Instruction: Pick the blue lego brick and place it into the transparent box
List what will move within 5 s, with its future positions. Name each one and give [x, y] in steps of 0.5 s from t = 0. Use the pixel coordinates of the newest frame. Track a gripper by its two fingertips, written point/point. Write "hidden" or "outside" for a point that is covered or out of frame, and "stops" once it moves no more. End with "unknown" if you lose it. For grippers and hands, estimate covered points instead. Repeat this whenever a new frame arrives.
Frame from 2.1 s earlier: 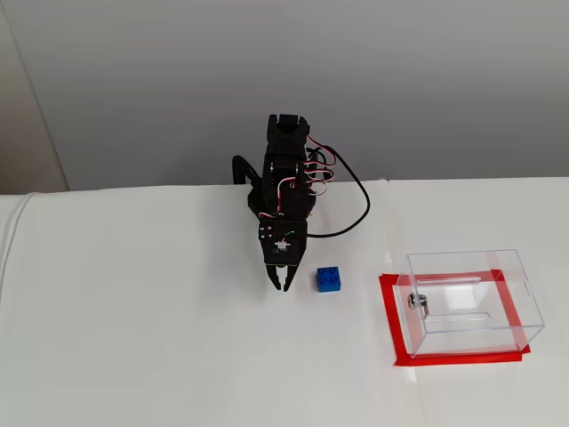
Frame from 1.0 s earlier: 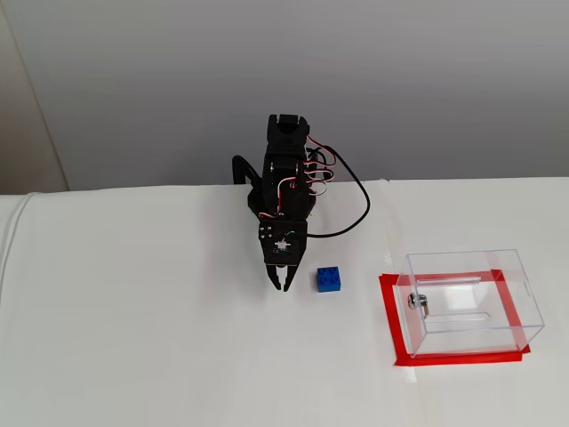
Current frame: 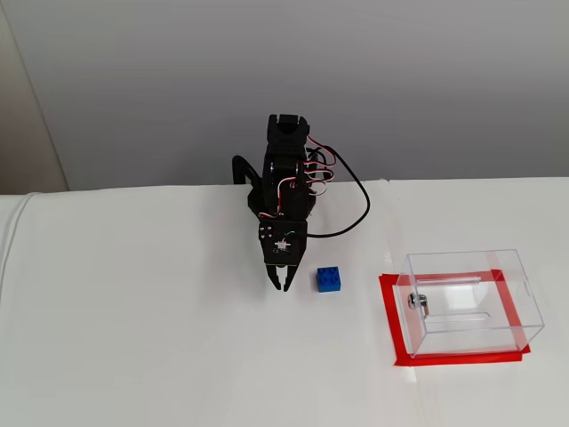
black robot gripper: [279, 289]/[285, 291] [279, 289]/[285, 291] [279, 289]/[285, 291] [279, 289]/[285, 291] [279, 289]/[285, 291] [293, 289]/[299, 290] [319, 283]/[325, 283] [331, 281]/[338, 280] [330, 279]/[336, 278] [327, 275]/[333, 274] [328, 265]/[334, 264]

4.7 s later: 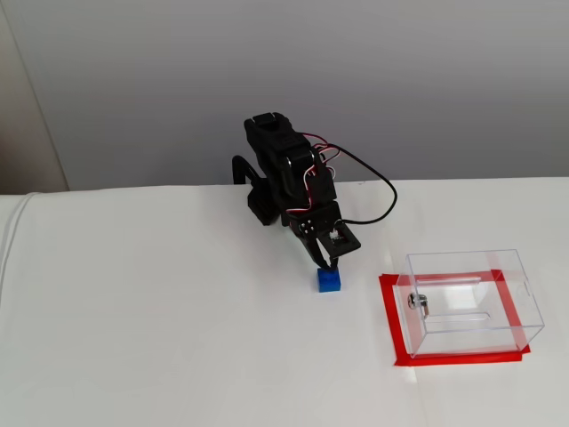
black robot gripper: [329, 270]/[334, 270] [327, 261]/[333, 260] [321, 262]/[331, 262] [314, 265]/[333, 265] [308, 269]/[335, 269] [305, 274]/[338, 273] [305, 278]/[345, 278] [305, 279]/[349, 279] [304, 277]/[347, 280] [307, 279]/[347, 280] [315, 279]/[343, 280]

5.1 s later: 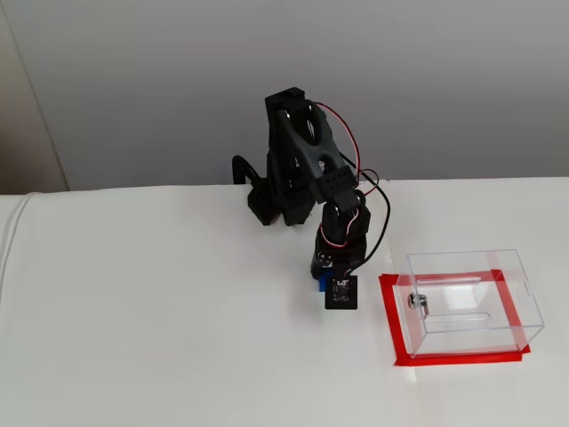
blue lego brick: [330, 279] [331, 279] [352, 286] [402, 278] [453, 270] [469, 286] [485, 303] [494, 313] stops
black robot gripper: [317, 279]/[342, 280] [318, 279]/[342, 280] [337, 286]/[363, 283] [388, 284]/[412, 273] [439, 281]/[461, 263] [449, 287]/[469, 267] [458, 293]/[478, 272] [466, 285]/[478, 271] [449, 259]/[456, 253] [401, 251]/[407, 249] [342, 264]/[350, 264]

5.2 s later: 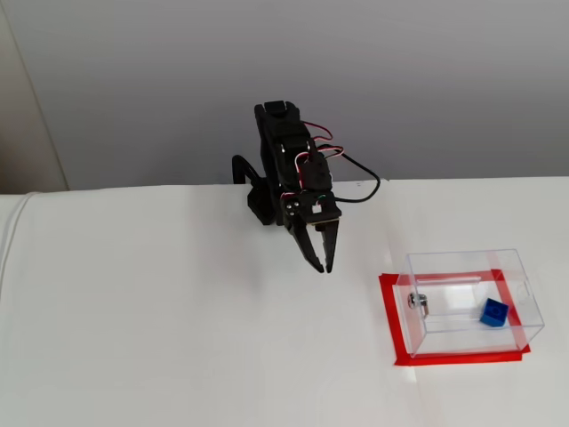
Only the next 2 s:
black robot gripper: [322, 272]/[329, 272] [303, 285]/[310, 286] [294, 290]/[301, 291] [291, 290]/[297, 290] [288, 289]/[294, 290]

